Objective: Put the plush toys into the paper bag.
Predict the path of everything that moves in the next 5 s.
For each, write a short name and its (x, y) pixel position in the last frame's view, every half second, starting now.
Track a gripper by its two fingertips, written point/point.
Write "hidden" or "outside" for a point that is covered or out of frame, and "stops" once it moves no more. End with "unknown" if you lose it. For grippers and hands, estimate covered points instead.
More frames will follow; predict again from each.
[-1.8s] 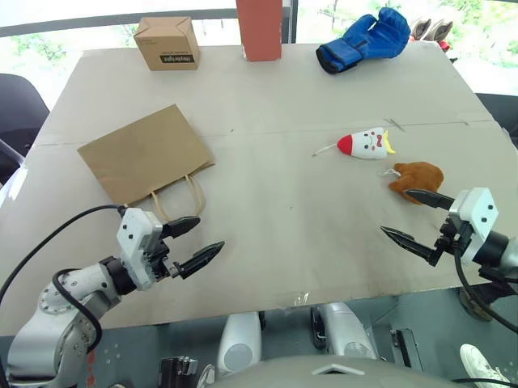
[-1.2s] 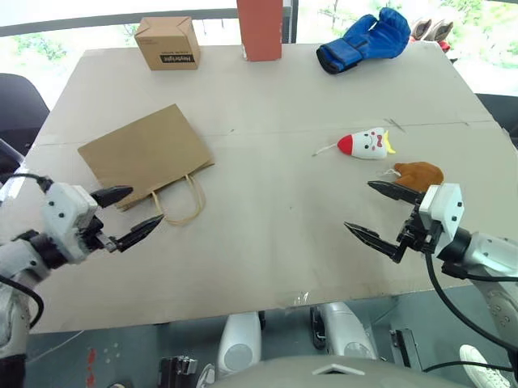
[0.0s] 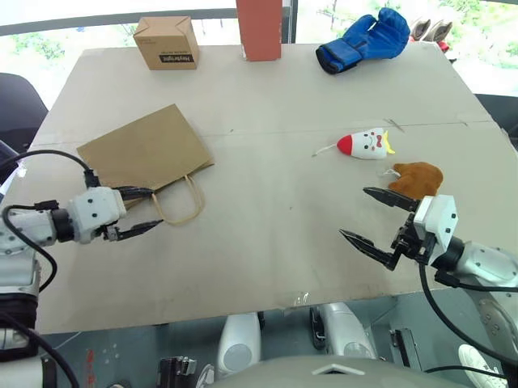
brown paper bag: (146, 156) (149, 160) (195, 166) (218, 172) (214, 170) (212, 166) (211, 159) (211, 157) (214, 159) (218, 162) (212, 165)
white and red plush toy: (365, 144) (365, 144) (365, 144) (365, 144) (365, 144) (365, 144) (365, 144) (362, 139) (343, 133) (304, 134) (262, 149)
left gripper: (154, 192)/(163, 220) (176, 195)/(180, 198) (216, 167)/(220, 169) (234, 153)/(238, 154) (197, 123)/(201, 124) (186, 112)/(189, 113) (204, 122)/(207, 122) (213, 124)/(216, 125) (216, 126)/(219, 128) (222, 130)/(226, 131) (228, 130)/(231, 132)
right gripper: (363, 189)/(339, 230) (363, 186)/(338, 226) (295, 174)/(286, 191) (242, 177)/(240, 183) (231, 181)/(229, 186) (246, 175)/(239, 185) (299, 137)/(279, 161) (345, 123)/(331, 146) (340, 127)/(335, 144) (305, 128)/(300, 143) (264, 143)/(260, 156)

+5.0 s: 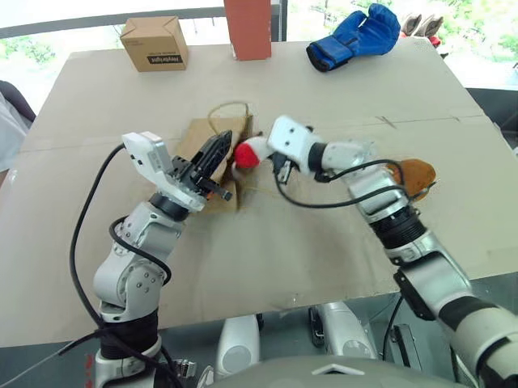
brown paper bag: (212, 165) (211, 169) (212, 174) (222, 171) (233, 171) (235, 181) (235, 194) (238, 184) (231, 170) (223, 166) (218, 160)
brown plush toy: (411, 180) (411, 180) (411, 180) (416, 181) (420, 185) hidden hidden hidden hidden (250, 162) (245, 153)
left gripper: (228, 130)/(231, 132) (231, 131)/(235, 133) (231, 133)/(235, 135) (239, 124)/(243, 126) (252, 122)/(256, 124) (259, 121)/(263, 123) (266, 120)/(270, 122) (276, 102)/(280, 104) (275, 99)/(279, 101) (237, 105)/(241, 107) (211, 87)/(215, 88)
right gripper: (264, 143)/(260, 156) (231, 155)/(228, 171) (231, 157)/(225, 184) (373, 146)/(350, 163) (415, 167)/(406, 189) (354, 169)/(350, 188) (274, 165)/(271, 178) (253, 165)/(251, 175) (246, 162)/(242, 175) (264, 151)/(251, 176) (307, 155)/(282, 166)

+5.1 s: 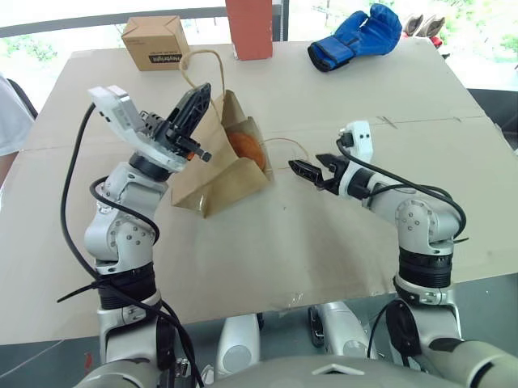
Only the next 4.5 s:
brown paper bag: (218, 158) (227, 160) (228, 161) (240, 164) (256, 157) (269, 154) (283, 154) (261, 156) (254, 157) (263, 150)
brown plush toy: (244, 151) (248, 149) (245, 145) (250, 144) (263, 136) (268, 137) (281, 137) (257, 139) (253, 139) (268, 131)
left gripper: (206, 83)/(210, 84) (202, 83)/(206, 85) (194, 82)/(198, 84) (208, 111)/(223, 111) (207, 131)/(243, 136) (208, 152)/(236, 168) (236, 172)/(262, 194) (238, 187)/(265, 207) (238, 178)/(263, 188) (237, 169)/(246, 172)
right gripper: (316, 156)/(288, 162) (277, 153)/(274, 156) (273, 122)/(271, 126) (266, 110)/(263, 115) (273, 88)/(270, 96) (285, 102)/(278, 118) (337, 137)/(334, 145) (281, 171)/(279, 178) (270, 175)/(268, 182) (333, 168)/(319, 208)

